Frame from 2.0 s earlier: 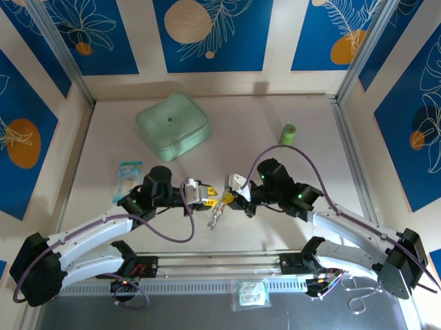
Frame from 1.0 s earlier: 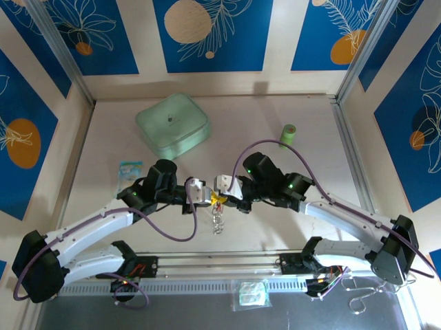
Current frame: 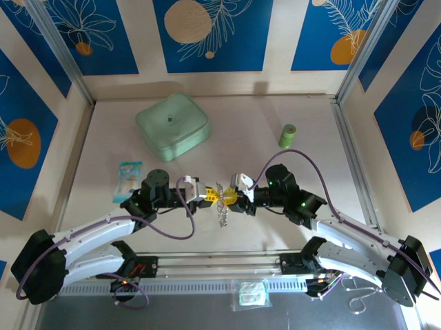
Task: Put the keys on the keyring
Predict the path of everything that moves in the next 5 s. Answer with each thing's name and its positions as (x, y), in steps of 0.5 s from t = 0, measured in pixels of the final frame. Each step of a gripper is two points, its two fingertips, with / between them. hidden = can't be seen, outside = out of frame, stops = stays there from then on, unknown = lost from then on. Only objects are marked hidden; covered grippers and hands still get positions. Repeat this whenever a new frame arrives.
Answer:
robot's right gripper: (223, 201)/(225, 194) (223, 198)/(223, 197) (221, 198)/(221, 198) (221, 201)/(221, 199) (222, 205)/(223, 197) (220, 201)/(220, 198) (220, 203)/(220, 202) (220, 204)/(220, 199) (223, 207)/(224, 201) stops

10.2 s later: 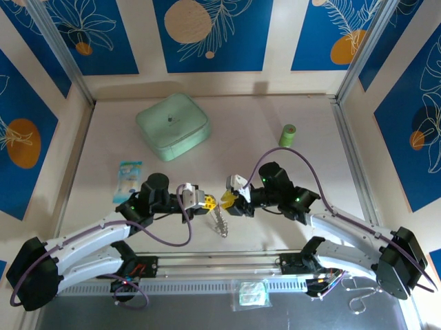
large metal keyring with small rings: (218, 217) (216, 214) (217, 214) (218, 213) (219, 212) (220, 210) (216, 210) (214, 212) (212, 214) (217, 211) (213, 209)
yellow-headed key: (212, 207) (212, 207) (212, 207) (212, 207) (212, 207) (212, 208) (212, 208) (214, 206) (222, 202) (223, 203) (217, 198)
robot's left gripper: (215, 205)/(215, 205) (215, 204)/(215, 204) (216, 205)/(216, 205) (216, 204)/(216, 204) (216, 204)/(216, 204) (216, 205)/(216, 205) (216, 204)/(216, 204) (216, 203)/(216, 203) (215, 203)/(215, 203) (215, 202)/(215, 202) (184, 164)/(198, 180)
robot's right gripper: (222, 206)/(223, 199) (222, 204)/(222, 203) (221, 207)/(222, 205) (222, 210)/(223, 202) (221, 209)/(221, 208) (219, 212)/(220, 205) (220, 213)/(221, 205) (219, 207)/(219, 205) (222, 202)/(222, 202) (224, 202)/(224, 202) (225, 196)/(225, 196)

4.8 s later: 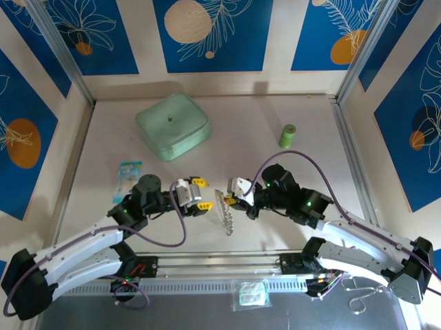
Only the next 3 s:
large metal keyring with small rings: (224, 212) (196, 205) (192, 215) (204, 214) (209, 214) stops
yellow-headed key: (227, 200) (201, 195) (198, 192) (216, 191) (225, 190) stops
red-headed key: (226, 208) (201, 203) hidden (240, 210) stops
robot's left gripper: (208, 186)/(213, 202) (140, 158)/(163, 163) (133, 162)/(159, 162) (128, 161)/(157, 160) (109, 162)/(136, 158) (127, 165)/(151, 164) (128, 158)/(152, 159)
robot's right gripper: (227, 199)/(227, 199) (202, 194)/(202, 194) (215, 197)/(215, 197) (247, 211)/(247, 202) (268, 166)/(278, 161) (279, 162)/(288, 160) (282, 151)/(294, 150)

